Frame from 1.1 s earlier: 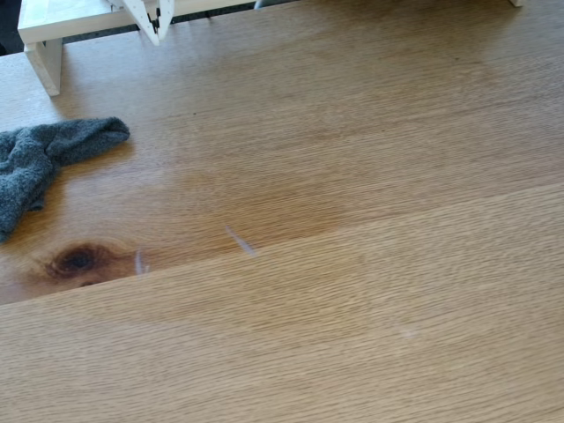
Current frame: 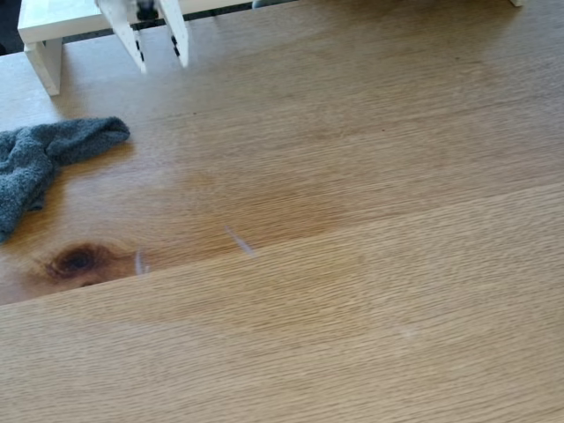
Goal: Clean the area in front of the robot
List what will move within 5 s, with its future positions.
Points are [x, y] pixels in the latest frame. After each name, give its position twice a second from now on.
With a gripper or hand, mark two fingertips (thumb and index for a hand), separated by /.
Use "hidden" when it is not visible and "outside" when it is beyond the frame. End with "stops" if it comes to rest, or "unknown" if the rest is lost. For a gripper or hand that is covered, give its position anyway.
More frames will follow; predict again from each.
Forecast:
dark gray cloth: [37, 166] [37, 166] [32, 163] [117, 146] [226, 125] [290, 133] [287, 191] [272, 252] [214, 233] [184, 251] [153, 269]
white robot gripper: [144, 73]/[185, 68] [24, 131]/[69, 123] [6, 147]/[35, 138] [86, 130]/[108, 117] [186, 108]/[203, 90] [247, 118]/[261, 98] [250, 182]/[264, 166] [234, 242]/[252, 229] [181, 226]/[202, 220] [151, 234]/[173, 230] [122, 242]/[144, 240]
human hand: outside [363, 4]/[360, 16] [360, 20]/[353, 31] outside outside outside outside [562, 57]/[562, 99] outside outside [524, 69]/[522, 107]

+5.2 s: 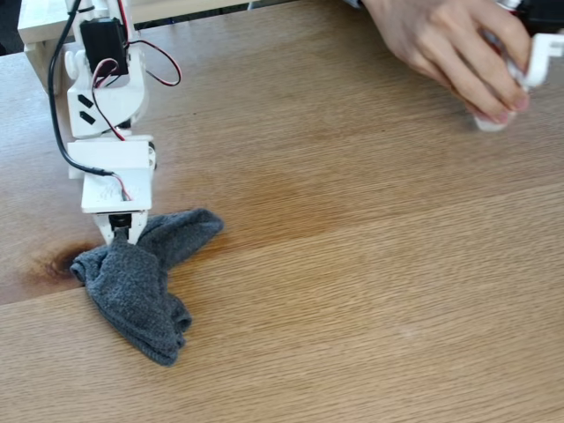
dark gray cloth: [141, 277] [182, 255] [180, 226] [114, 184] [48, 142] [23, 129] [25, 137] [26, 144] stops
white robot gripper: [110, 245]/[132, 244] [156, 219]/[177, 215] [157, 189]/[175, 183] [92, 153]/[102, 148] [26, 117]/[29, 113] [33, 92]/[34, 88] [87, 74]/[91, 70] [142, 56]/[148, 53] [154, 51]/[159, 47] [165, 46]/[170, 42] [175, 42]/[179, 37]

